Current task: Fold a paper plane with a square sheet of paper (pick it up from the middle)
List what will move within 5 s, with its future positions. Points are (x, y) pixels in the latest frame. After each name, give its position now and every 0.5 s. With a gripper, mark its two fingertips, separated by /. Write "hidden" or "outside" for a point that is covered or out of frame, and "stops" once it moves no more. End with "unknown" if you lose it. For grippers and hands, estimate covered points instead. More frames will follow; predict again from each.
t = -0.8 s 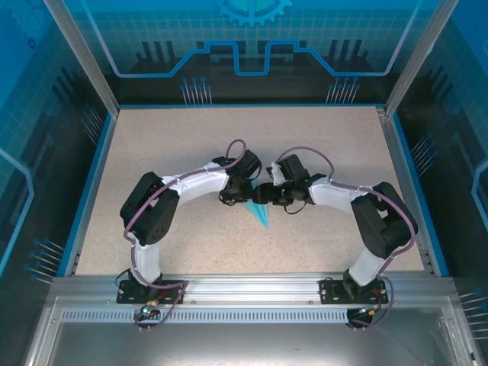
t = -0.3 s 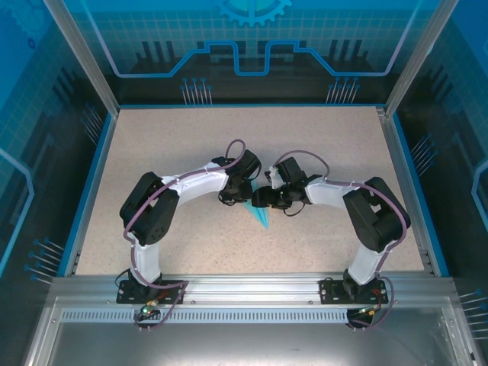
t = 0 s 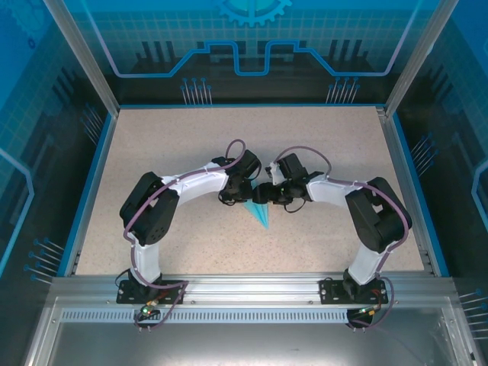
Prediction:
turquoise paper plane: (256, 200) (256, 200) (256, 200) (256, 200) (257, 197) (259, 193) (260, 190) (260, 186) stops
robot's left gripper: (239, 199)/(240, 199) (240, 199)/(241, 199) (240, 199)/(241, 199) (240, 199)/(241, 199) (239, 200)/(241, 199) (239, 199)/(242, 199) (224, 190)/(232, 187) (215, 191)/(223, 188) (215, 191)/(222, 188) (215, 192)/(223, 189) (211, 191)/(219, 188)
robot's right gripper: (253, 199)/(267, 200) (252, 202)/(265, 203) (252, 208)/(263, 208) (254, 209)/(264, 208) (257, 209)/(264, 208) (258, 208)/(262, 208) (263, 194)/(264, 194) (262, 194)/(265, 194) (260, 196)/(266, 195) (259, 196)/(266, 195) (253, 178)/(269, 177)

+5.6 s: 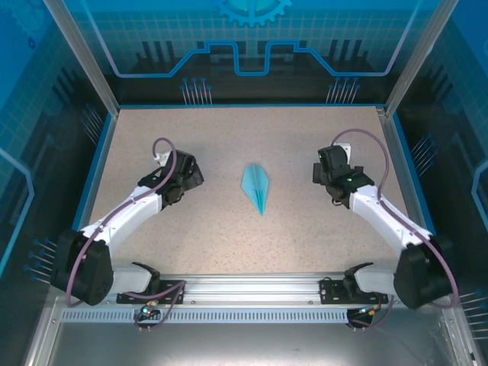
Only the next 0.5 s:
robot's left gripper: (168, 183)/(193, 174) (146, 182)/(172, 174)
robot's right gripper: (323, 170)/(351, 172) (316, 176)/(341, 173)

